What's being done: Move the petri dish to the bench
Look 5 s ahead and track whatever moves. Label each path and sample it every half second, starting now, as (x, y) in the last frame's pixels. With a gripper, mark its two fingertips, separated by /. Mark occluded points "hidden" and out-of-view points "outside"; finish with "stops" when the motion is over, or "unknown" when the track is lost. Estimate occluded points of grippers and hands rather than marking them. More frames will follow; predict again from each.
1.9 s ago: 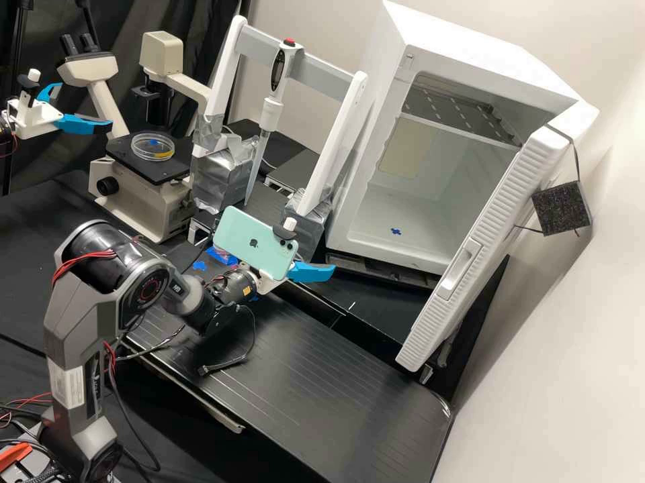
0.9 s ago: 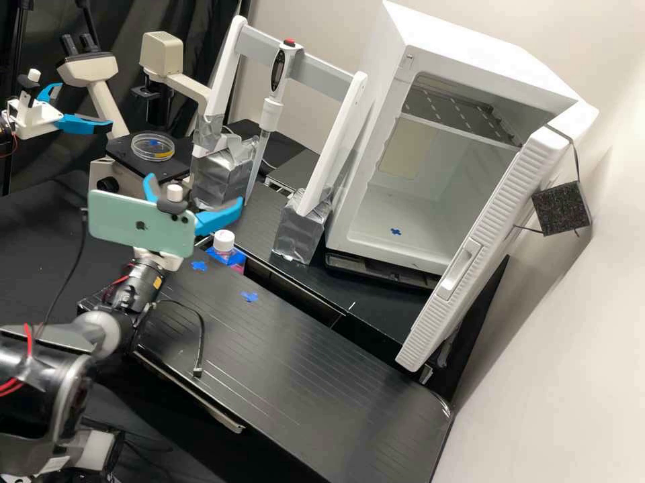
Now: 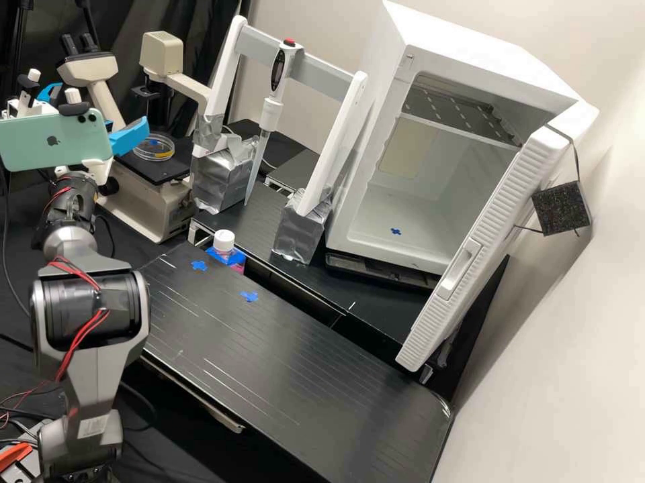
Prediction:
robot's right gripper: (150, 123)/(49, 127) (138, 120)/(36, 131) (136, 90)/(35, 96) (149, 118)/(56, 118) (177, 123)/(90, 115) (188, 126)/(105, 121) (194, 143)/(114, 129) (198, 144)/(119, 132) (199, 145)/(119, 136) (198, 145)/(119, 136) (181, 142)/(139, 137)

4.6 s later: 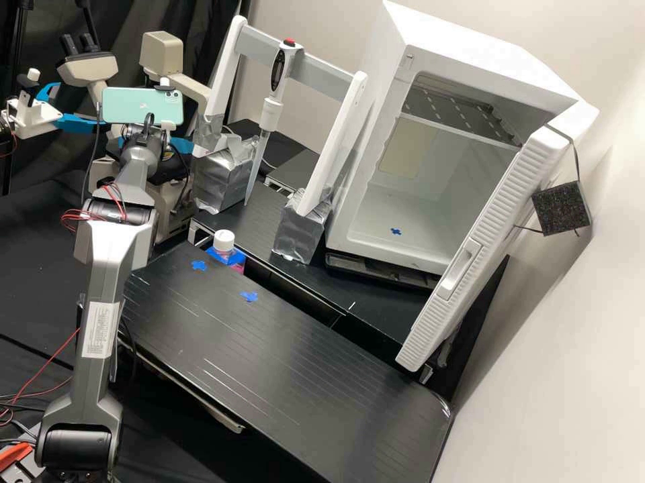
robot's right gripper: (181, 142)/(139, 137) (181, 142)/(139, 137) (181, 142)/(139, 136) (181, 143)/(139, 138) (181, 146)/(140, 140) (183, 141)/(140, 133) (184, 142)/(141, 135) (178, 143)/(135, 136) (196, 149)/(114, 138) (185, 151)/(101, 137) (194, 121)/(107, 124)

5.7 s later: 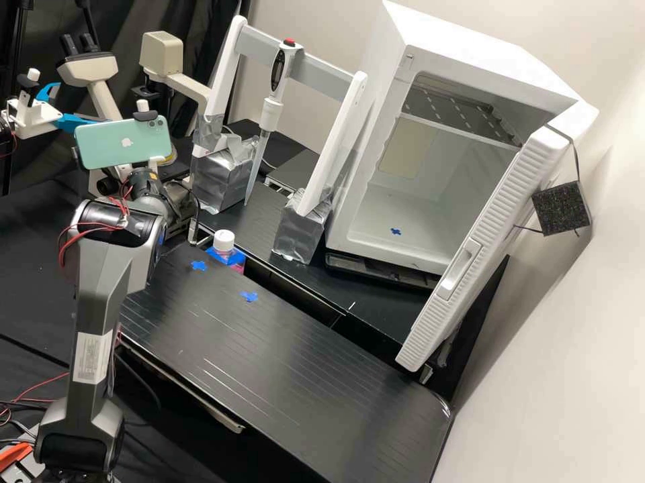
robot's right gripper: (167, 128)/(78, 134) (178, 129)/(90, 127) (186, 139)/(102, 131) (190, 148)/(109, 135) (191, 148)/(109, 137) (196, 138)/(112, 123) (200, 149)/(118, 135) (194, 155)/(113, 142) (194, 151)/(114, 139) (177, 144)/(135, 137) (177, 145)/(135, 137)

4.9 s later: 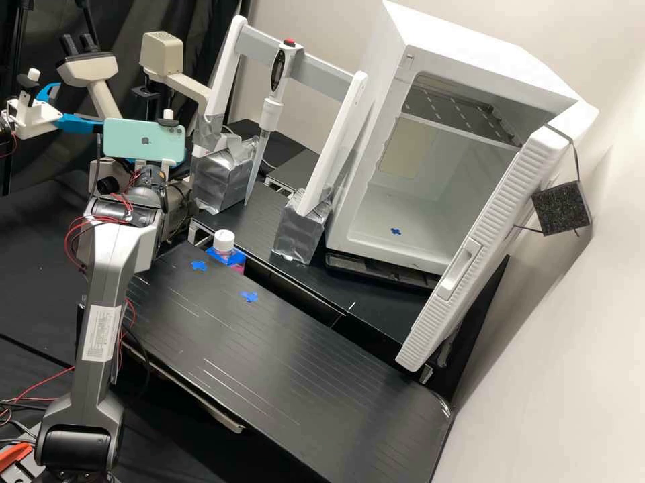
clear petri dish: hidden hidden hidden hidden hidden (154, 205) (199, 250) (229, 273) (244, 289) stops
robot's right gripper: (177, 145)/(135, 137) (179, 147)/(137, 139) (176, 153)/(134, 145) (178, 152)/(134, 143) (180, 168)/(130, 157) (192, 207)/(139, 196) (237, 257)/(188, 239) (265, 282)/(221, 259) (276, 296)/(233, 275) (291, 309)/(208, 271) (290, 305)/(207, 267)

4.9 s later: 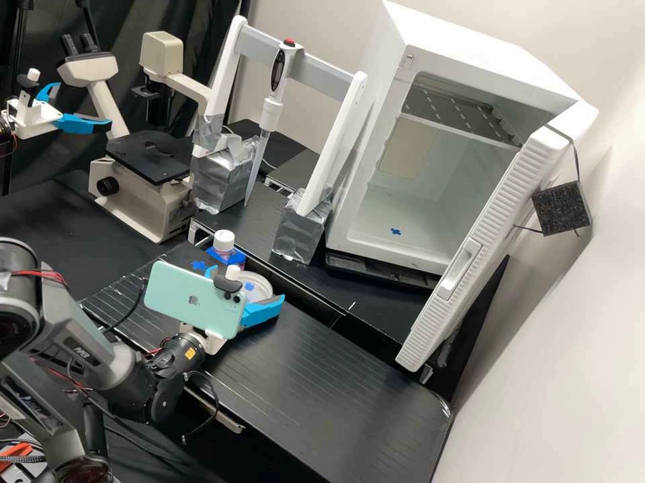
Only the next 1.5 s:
robot's right gripper: (290, 307)/(207, 270) (278, 262)/(188, 227) (237, 232)/(131, 194) (265, 237)/(172, 186)

